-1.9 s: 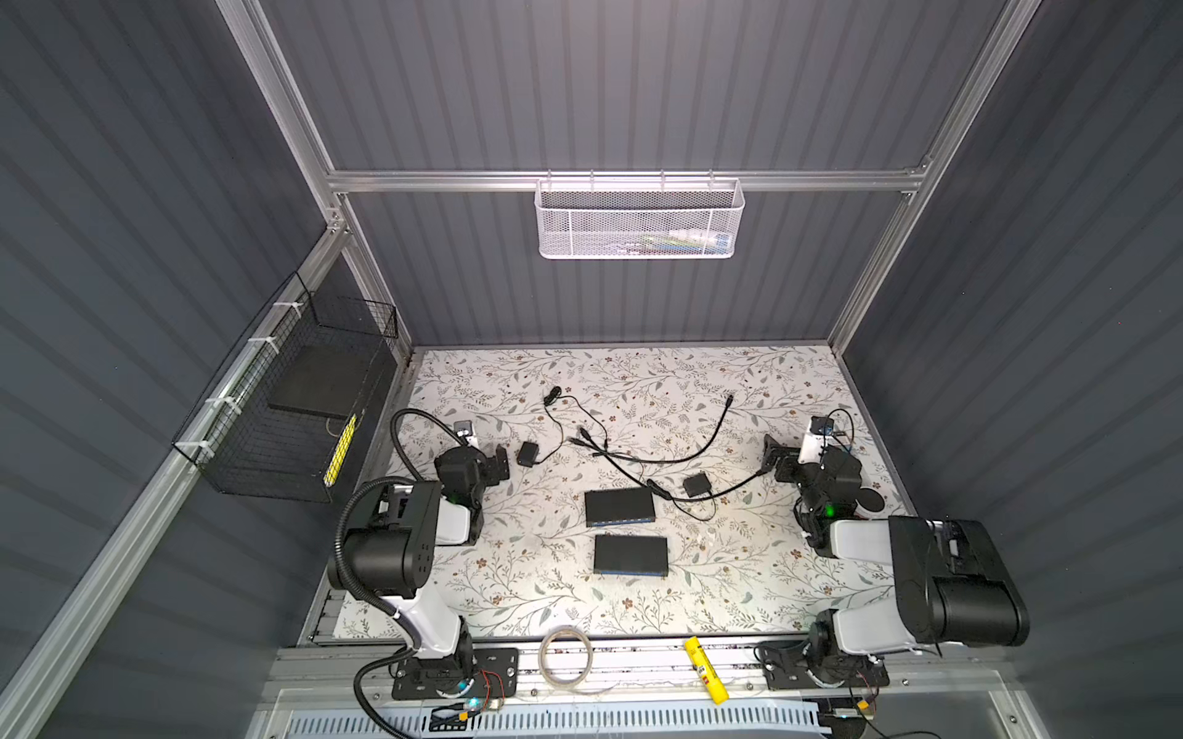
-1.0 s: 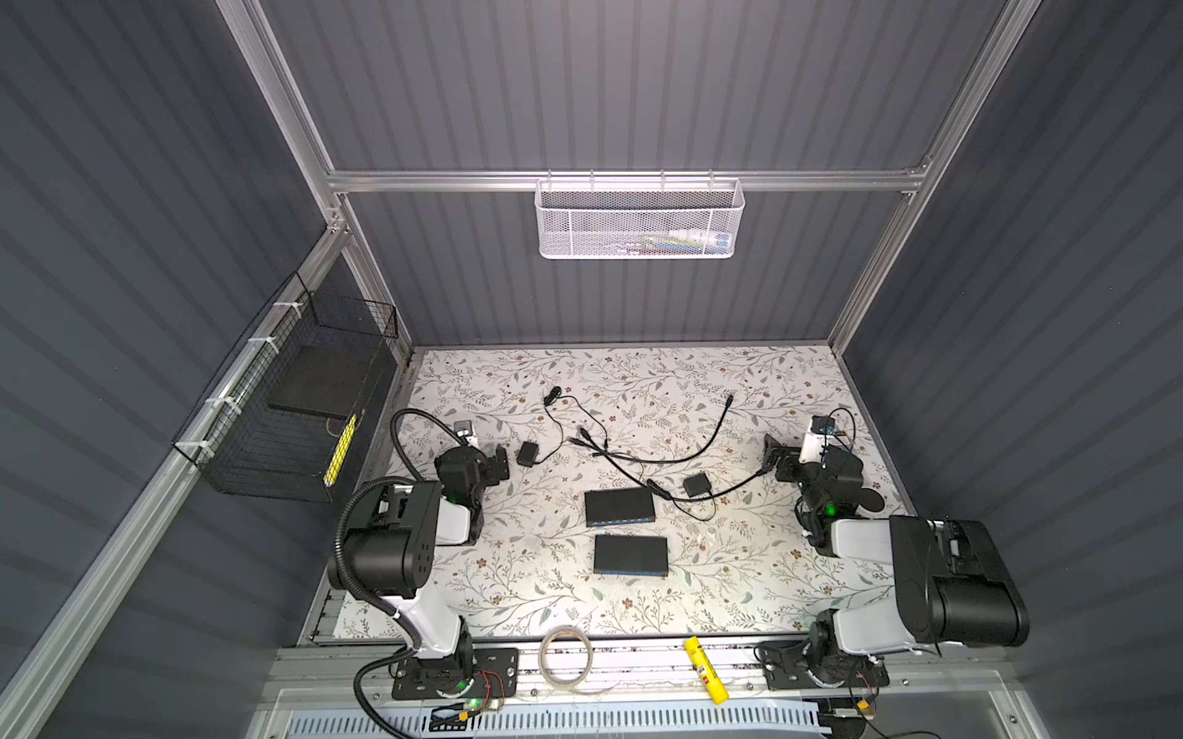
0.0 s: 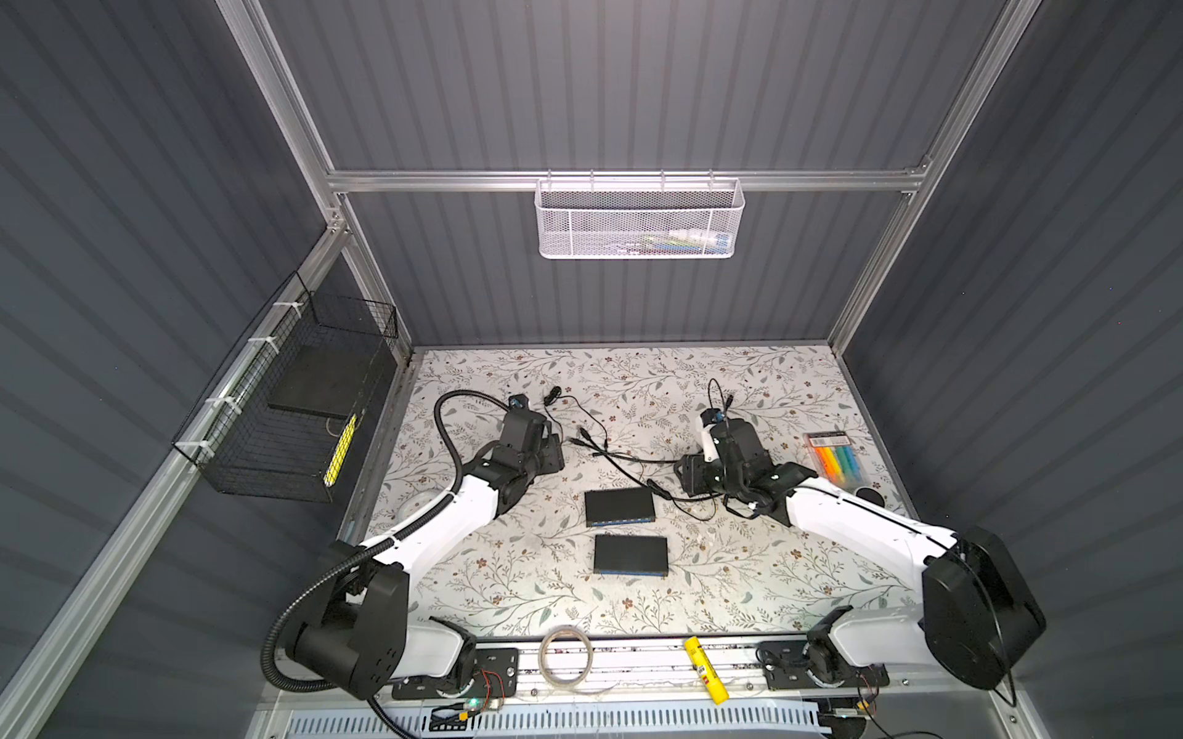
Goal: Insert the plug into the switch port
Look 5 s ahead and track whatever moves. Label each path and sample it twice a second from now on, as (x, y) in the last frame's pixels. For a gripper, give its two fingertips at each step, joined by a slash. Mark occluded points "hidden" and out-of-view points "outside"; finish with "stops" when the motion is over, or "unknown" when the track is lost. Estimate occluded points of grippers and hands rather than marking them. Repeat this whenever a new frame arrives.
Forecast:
black network switch: (619, 506) (619, 506) (617, 506) (601, 506) (578, 499) (571, 497) stops
robot's left gripper: (528, 450)/(557, 445) (553, 495)/(576, 489) (570, 496)/(591, 489) (571, 493)/(591, 486) (548, 457)/(566, 448) (505, 427)/(527, 419) (519, 484)/(538, 475) (515, 479)/(535, 469) (497, 455)/(520, 445) stops
robot's right gripper: (676, 468)/(698, 467) (653, 506)/(669, 506) (640, 510)/(653, 510) (624, 517)/(634, 517) (582, 511)/(593, 513) (617, 470)/(627, 468) (616, 513)/(619, 511) (580, 524)/(583, 522) (626, 442)/(636, 437) (626, 448)/(639, 441) (597, 441)/(608, 438)

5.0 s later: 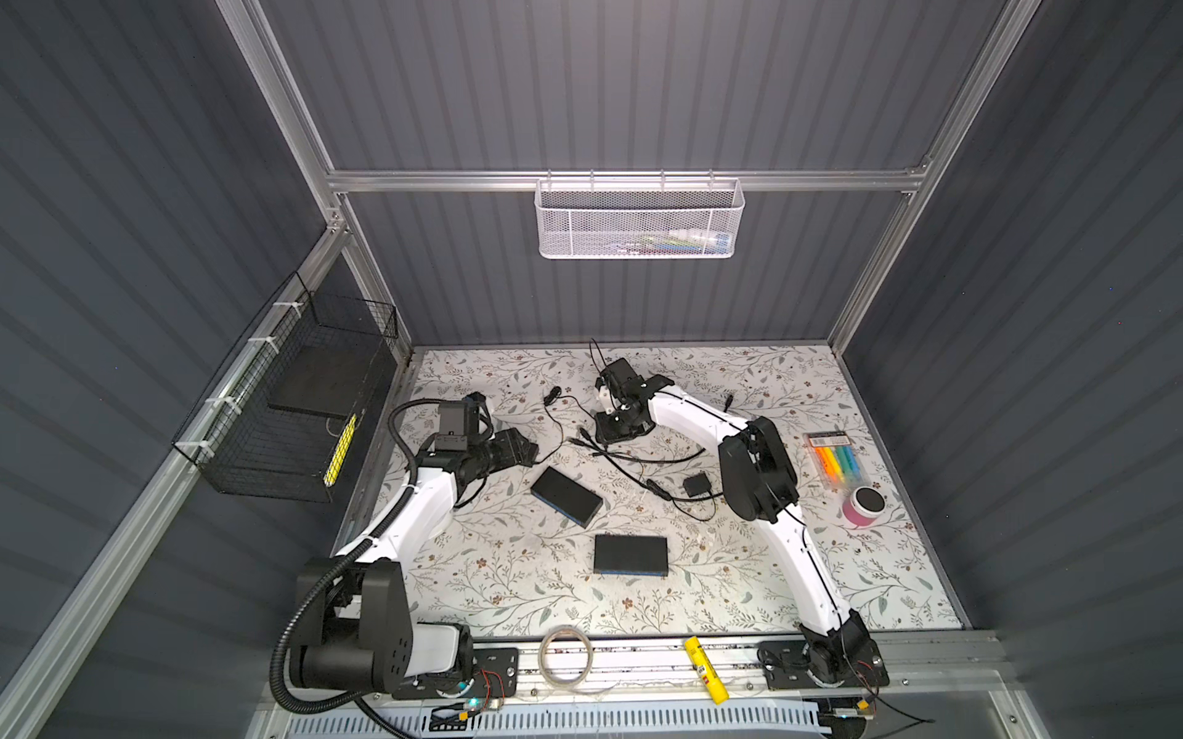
thin black power cord with plug: (569, 421) (567, 422) (568, 424) (569, 425) (569, 425) (569, 425) (571, 425) (576, 426) (581, 427) (587, 433) (589, 437)
robot's left gripper: (502, 452)/(526, 443) (496, 451)/(520, 442) (498, 457)/(522, 448) (502, 454)/(524, 445) (502, 454)/(524, 444) (502, 454)/(524, 444) (502, 455)/(525, 446) (523, 452)/(545, 445) (584, 463)/(599, 459) (574, 452)/(588, 443) (589, 443)/(608, 443)
robot's right gripper: (597, 441)/(608, 438) (599, 440)/(605, 439) (607, 443)/(607, 443) (607, 421)/(616, 419) (610, 451)/(618, 449) (607, 454)/(614, 452) (610, 451)/(611, 450) (619, 431)/(620, 431) (612, 445)/(613, 446) (612, 466)/(614, 466) (615, 476)/(617, 476)

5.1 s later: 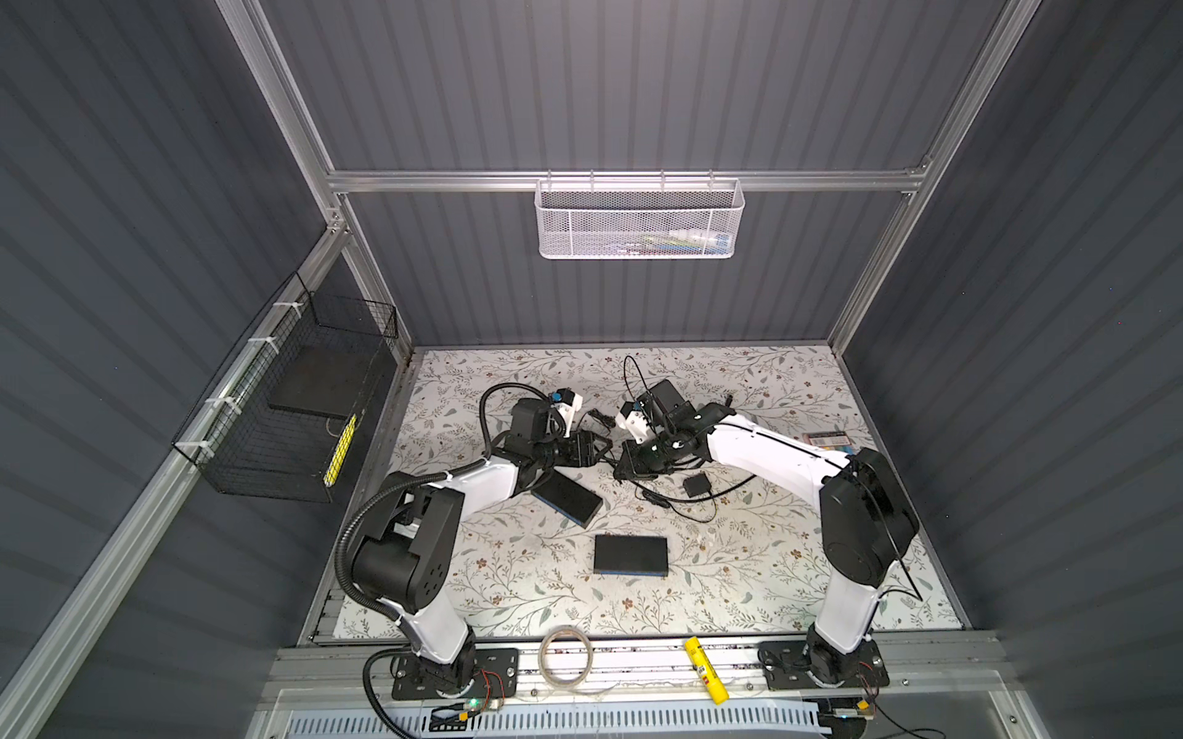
robot's left gripper: (593, 444)/(612, 444) (609, 443)/(623, 438) (615, 437)/(620, 434) (618, 439)/(618, 439) (615, 423)/(615, 423) (613, 439)/(613, 438) (614, 441)/(615, 441) (610, 442)/(613, 440) (523, 402)/(539, 394) (557, 438)/(573, 434) (573, 444)/(585, 442)
robot's right gripper: (616, 476)/(617, 476) (614, 475)/(615, 475) (613, 473)/(614, 473) (633, 453)/(649, 452) (635, 472)/(644, 452) (600, 484)/(599, 463) (588, 477)/(587, 464) (587, 463)/(587, 462) (596, 439)/(596, 439) (604, 463)/(604, 463) (599, 459)/(600, 459)

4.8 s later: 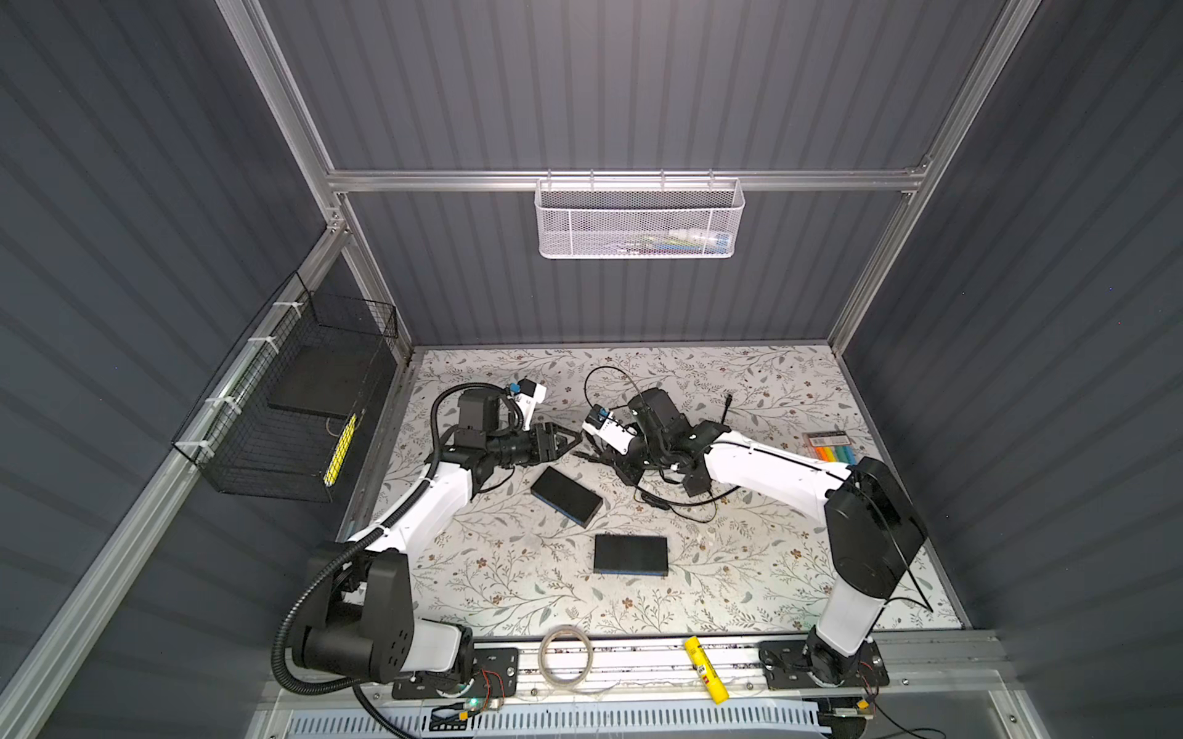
robot's left gripper: (568, 441)/(581, 438) (583, 448)/(594, 445) (591, 447)/(594, 446) (589, 446)/(593, 445) (589, 444)/(591, 443) (589, 443)/(591, 443) (591, 443)/(593, 443) (592, 443)/(593, 443) (533, 430)/(544, 425) (534, 461)/(545, 455) (535, 468)/(547, 462)
robot's right gripper: (601, 460)/(601, 460) (595, 462)/(595, 462) (593, 463)/(593, 462) (593, 463)/(593, 462) (592, 464)/(593, 464) (591, 465)/(594, 462) (588, 462)/(591, 457) (590, 458)/(591, 457) (613, 498)/(614, 497) (611, 532)/(612, 531) (606, 526)/(606, 525)

